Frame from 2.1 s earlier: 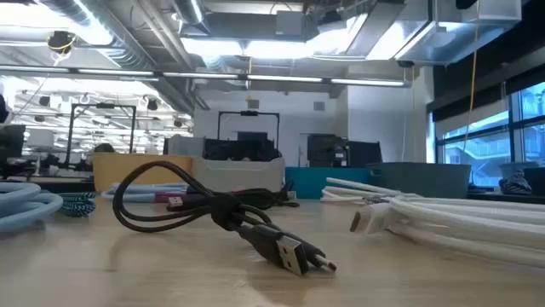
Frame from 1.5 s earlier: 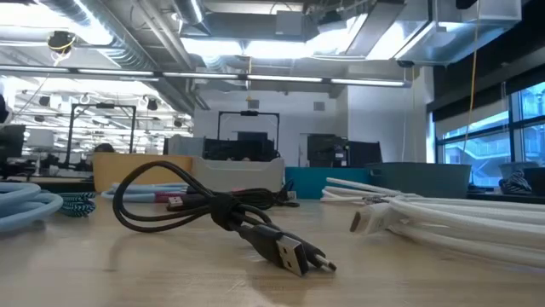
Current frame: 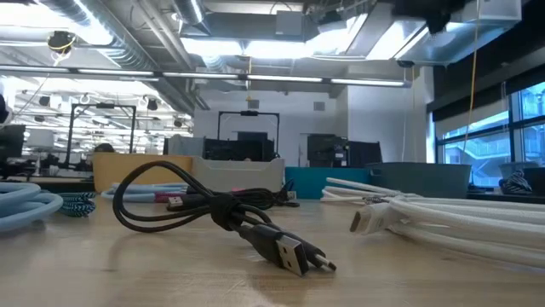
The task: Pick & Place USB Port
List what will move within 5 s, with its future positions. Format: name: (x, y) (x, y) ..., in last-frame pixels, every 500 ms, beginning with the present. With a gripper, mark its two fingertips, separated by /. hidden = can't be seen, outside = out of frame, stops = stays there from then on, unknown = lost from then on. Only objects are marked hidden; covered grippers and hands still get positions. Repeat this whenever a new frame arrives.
white coiled cable: (372, 193) (372, 193) (372, 193) (372, 193) (372, 193) (375, 194) (381, 191) (404, 155) (435, 101) (439, 117) (431, 141)
robot's left gripper: outside outside outside outside (140, 1)/(140, 1) stops
robot's right gripper: (392, 16)/(391, 19) (409, 70)/(410, 71) (422, 106)/(423, 106) (375, 119)/(377, 120) (353, 153)/(356, 155) (349, 190)/(353, 185) (354, 203)/(356, 201) (368, 168)/(368, 167) (401, 105)/(401, 105) (418, 107)/(419, 107) (409, 130)/(409, 130)

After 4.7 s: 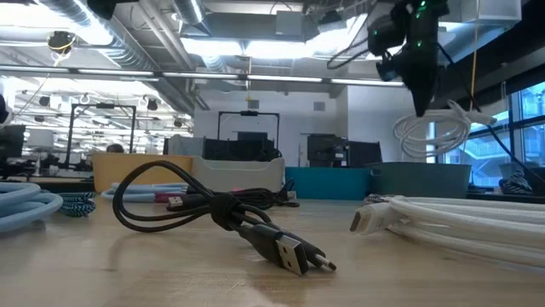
white coiled cable: (439, 130) (426, 148) (423, 158) (423, 164) (422, 170) stops
light blue coiled cable: (146, 193) (146, 193) (146, 193) (146, 193) (146, 193) (146, 193) (146, 193) (146, 193) (146, 193) (146, 188) (149, 137)
robot's left gripper: (141, 1)/(141, 1) (141, 2)/(141, 1) (141, 2)/(141, 2) (141, 1)/(141, 1) outside outside (135, 42)/(133, 38) (140, 108)/(130, 104) (138, 160)/(121, 161) (134, 208)/(124, 211) (162, 114)/(161, 113)
robot's right gripper: (419, 117)/(419, 118) (404, 137)/(404, 137) (398, 151)/(399, 152) (396, 147)/(398, 148) (397, 130)/(400, 132) (373, 56)/(372, 68) (380, 18)/(377, 31) (376, 26)/(374, 36) (367, 26)/(365, 34) (363, 31)/(361, 37) (377, 40)/(378, 46)

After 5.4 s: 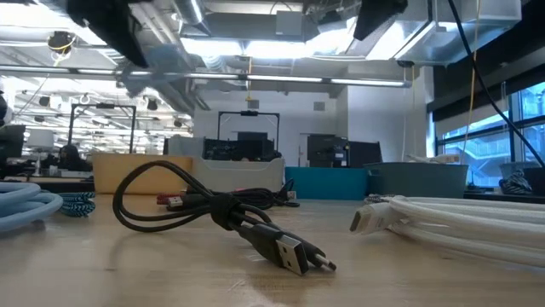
light blue coiled cable: (153, 70) (145, 66) (146, 96) (146, 123) (150, 141) hidden hidden hidden hidden hidden hidden
yellow plastic bin: (142, 174) (142, 174) (142, 174) (142, 174) (142, 174) (139, 174) (136, 174) (132, 173) stops
robot's left gripper: (145, 67)/(144, 66) (146, 73)/(146, 73) (149, 105)/(149, 105) (148, 128)/(148, 129) (150, 150)/(150, 151) (151, 175)/(151, 176) (160, 155)/(159, 161) (165, 88)/(166, 90) (148, 35)/(141, 13) (195, 75)/(184, 53) (214, 144)/(207, 130)

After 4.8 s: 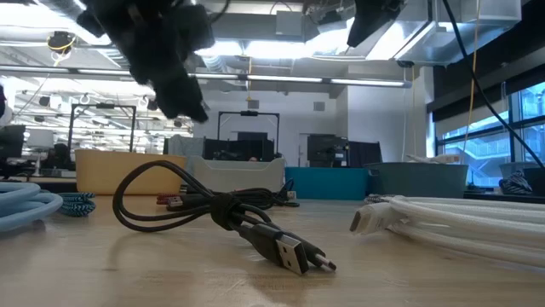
black bundled cable: (221, 200) (221, 200) (221, 200) (224, 118) (233, 53) (234, 45) (245, 13) (250, 2) (264, 5) (323, 31) (334, 87)
robot's left gripper: (203, 122)/(195, 105) (217, 182)/(212, 178) (220, 209)/(217, 209) (235, 97)/(233, 95) (235, 51)/(234, 51) (244, 41)/(244, 41) outside outside outside (243, 29)/(242, 22) (229, 34)/(230, 29)
robot's right gripper: (350, 45)/(353, 46) (349, 45)/(352, 46) (348, 44)/(351, 45) (348, 44)/(351, 45) (347, 44)/(351, 45) (343, 41)/(346, 42) outside outside outside (334, 15)/(334, 14) (330, 79)/(330, 79)

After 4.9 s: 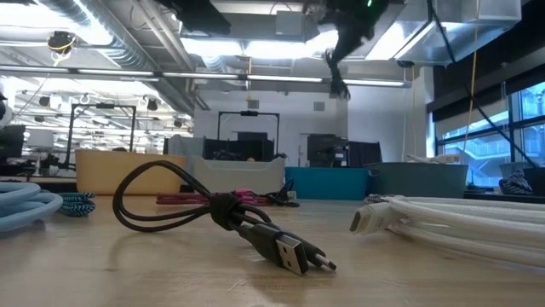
black bundled cable: (336, 75) (325, 133) (325, 169) hidden hidden hidden hidden hidden hidden hidden hidden
red braided cable: (212, 198) (212, 198) (212, 198) (212, 198) (212, 198) (212, 198) (212, 198) (212, 198) (212, 198) (214, 185) (224, 122)
robot's left gripper: (229, 34)/(229, 29) (229, 34)/(230, 29) (229, 34)/(230, 30) (229, 34)/(230, 30) (229, 34)/(230, 30) (229, 34)/(230, 30) (213, 54)/(212, 48) (200, 95)/(194, 82) (206, 168)/(203, 163) (209, 214)/(207, 215) (202, 146)/(202, 146)
robot's right gripper: (331, 65)/(331, 65) (319, 125)/(319, 125) (321, 163)/(321, 163) (321, 173)/(322, 172) (320, 172)/(322, 171) (317, 157)/(321, 156) (318, 118)/(320, 124) (327, 52)/(327, 61) stops

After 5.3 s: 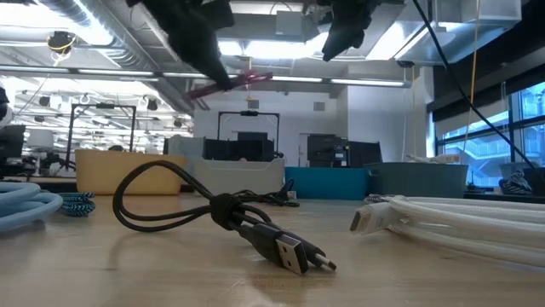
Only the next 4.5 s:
red braided cable: (230, 84) (231, 115) (232, 147) (232, 171) hidden hidden hidden hidden hidden hidden
robot's left gripper: (231, 88)/(231, 88) (237, 104)/(237, 104) (238, 167)/(238, 167) (237, 192)/(236, 192) (237, 188)/(236, 191) (243, 138)/(243, 140) (229, 77)/(228, 74) (201, 48)/(195, 37) (156, 76)/(147, 63) (165, 76)/(158, 65)
robot's right gripper: (325, 53)/(325, 60) (322, 52)/(323, 58) (324, 54)/(324, 60) (325, 55)/(325, 61) (325, 55)/(325, 61) (327, 56)/(327, 62) (330, 58)/(330, 64) (332, 59)/(333, 65) (395, 90)/(391, 98) (443, 99)/(435, 117)

